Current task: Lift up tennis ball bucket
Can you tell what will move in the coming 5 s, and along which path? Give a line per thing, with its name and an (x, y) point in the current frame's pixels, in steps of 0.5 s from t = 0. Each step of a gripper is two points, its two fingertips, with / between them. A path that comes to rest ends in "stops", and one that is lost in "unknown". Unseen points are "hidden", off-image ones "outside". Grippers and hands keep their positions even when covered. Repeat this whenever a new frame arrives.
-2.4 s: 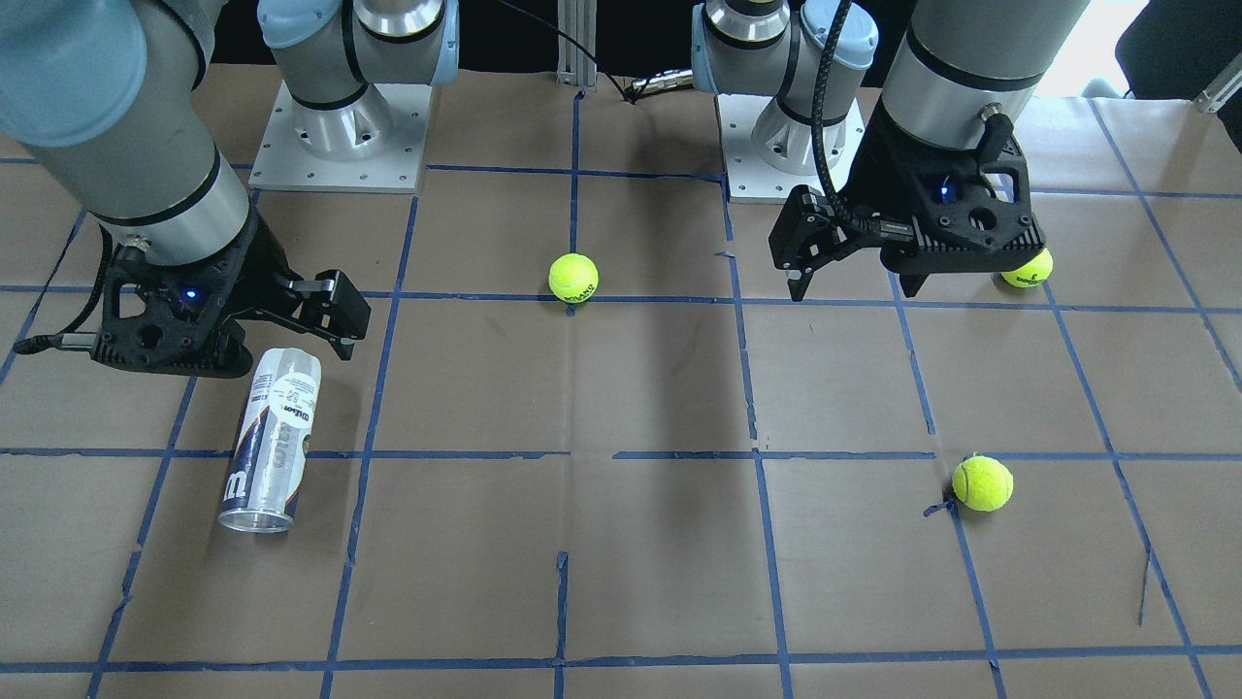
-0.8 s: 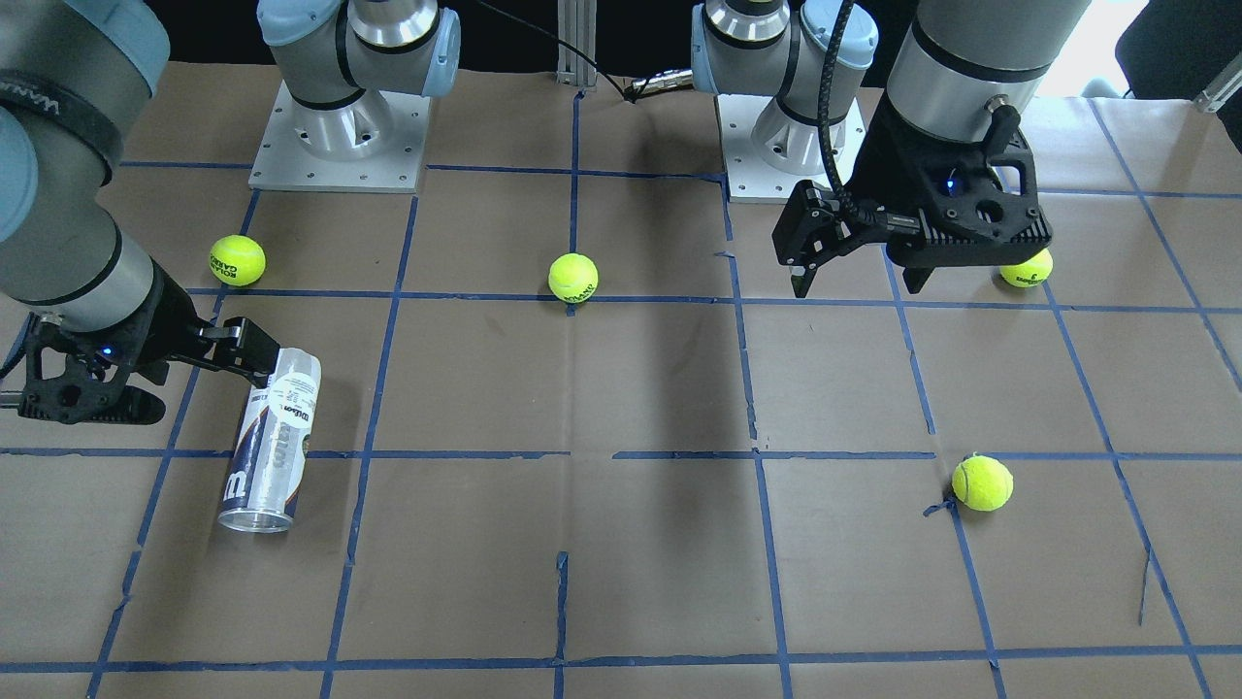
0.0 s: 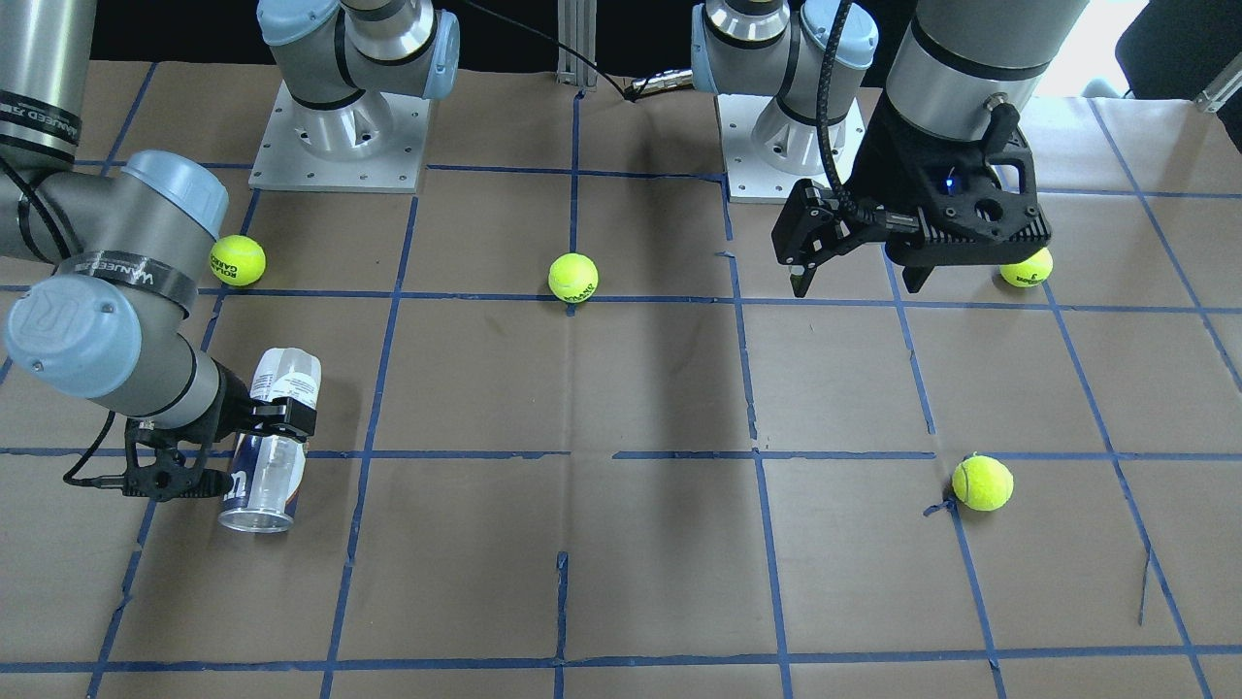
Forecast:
clear tennis ball can: (272, 439) (277, 439) (281, 439) (306, 469) (360, 529) (493, 541) (522, 546) (545, 549) (547, 554) stops
robot's left gripper: (904, 286)/(800, 290) (903, 288)/(800, 292) (902, 288)/(799, 292) (904, 287)/(801, 291) (904, 287)/(801, 291) (903, 287)/(800, 291) (900, 287)/(798, 291) (889, 292)/(788, 295) (865, 327)/(772, 328) (847, 402)/(771, 407) (737, 457)/(679, 465)
robot's right gripper: (303, 434)/(225, 433) (320, 443)/(247, 442) (317, 446)/(256, 446) (292, 473)/(242, 477) (377, 504)/(326, 538) (513, 526)/(497, 575) (563, 529)/(565, 578) (559, 524)/(562, 577) (557, 514)/(560, 584) (534, 526)/(521, 604) (404, 520)/(319, 591)

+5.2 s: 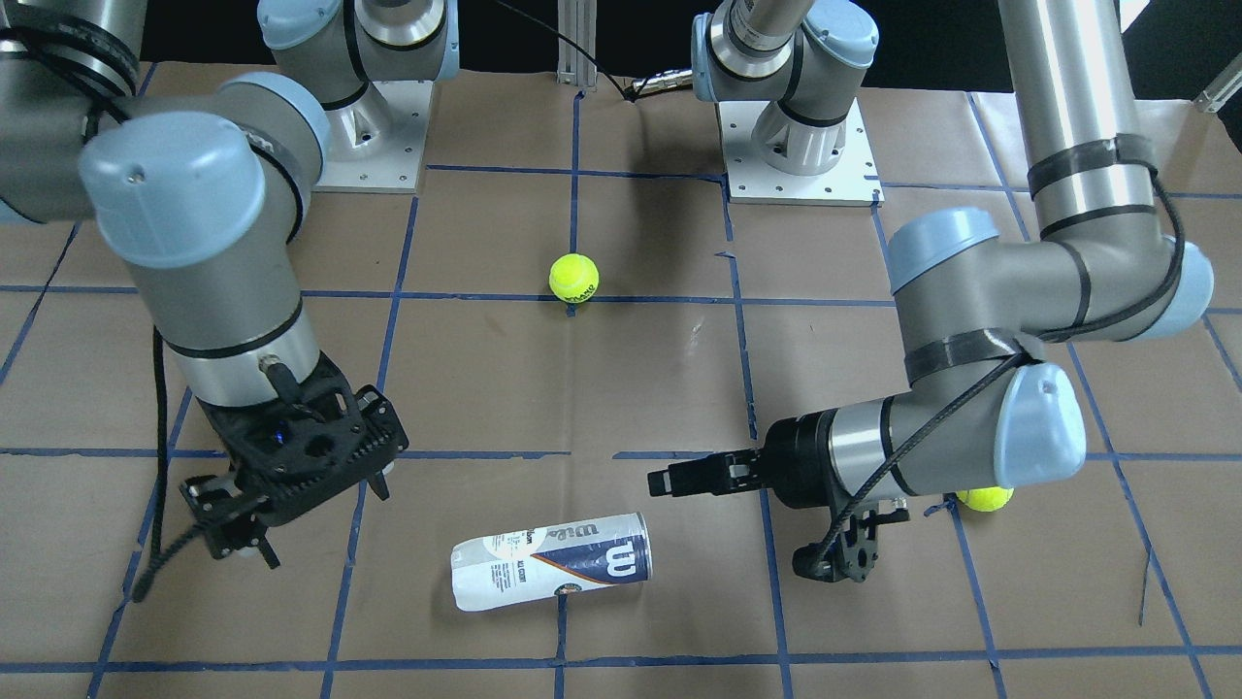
clear tennis ball can: (551, 561) (551, 561) (552, 560) (555, 557) (589, 541) (626, 534) (665, 556) (703, 578) (714, 584) stops
robot's left gripper: (705, 481)/(648, 488) (667, 533)/(611, 537) (642, 534)/(588, 535) (615, 537)/(588, 537) (597, 526)/(593, 526) (626, 517)/(623, 518) (668, 521)/(664, 521) (682, 526)/(678, 525) (708, 526)/(643, 520) (731, 510)/(631, 500) (799, 416)/(691, 410)
robot's right gripper: (375, 490)/(274, 550) (320, 394)/(212, 414) (312, 372)/(206, 372) (319, 374)/(215, 372) (321, 374)/(217, 369) (348, 370)/(246, 365) (356, 368)/(255, 364) stops

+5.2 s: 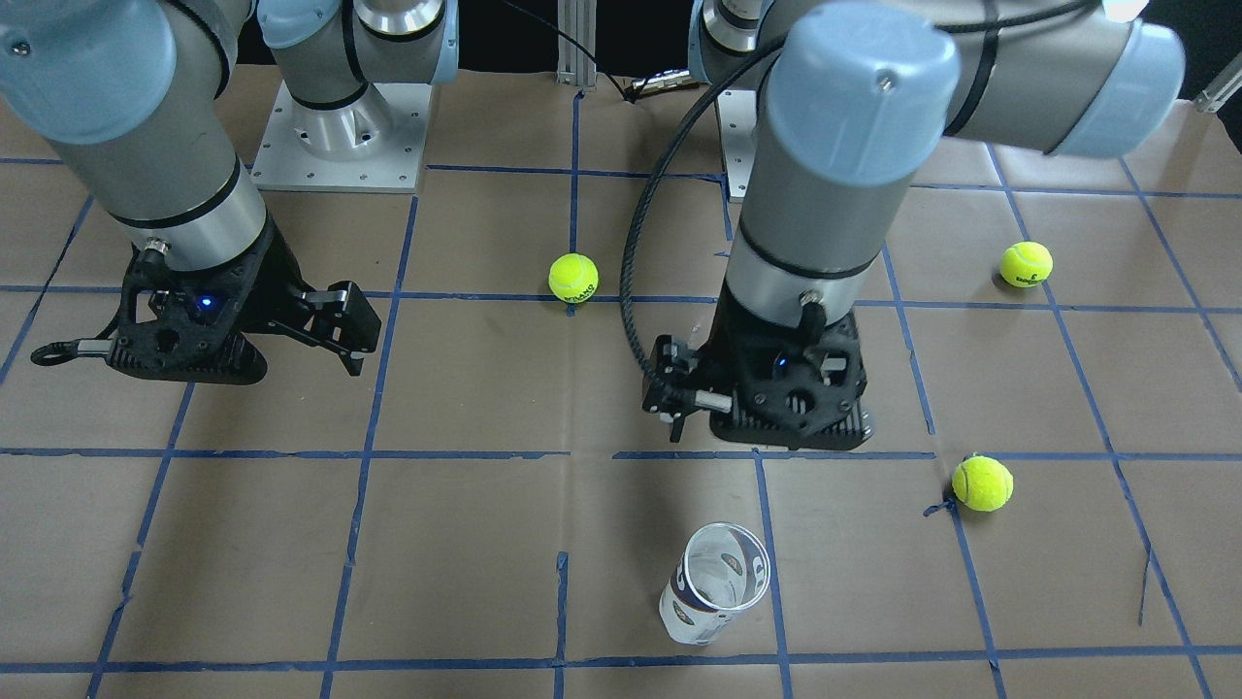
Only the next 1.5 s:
robot's left gripper: (819, 363)/(713, 357) (869, 285)/(773, 286) (882, 269)/(788, 271) (882, 270)/(789, 273)

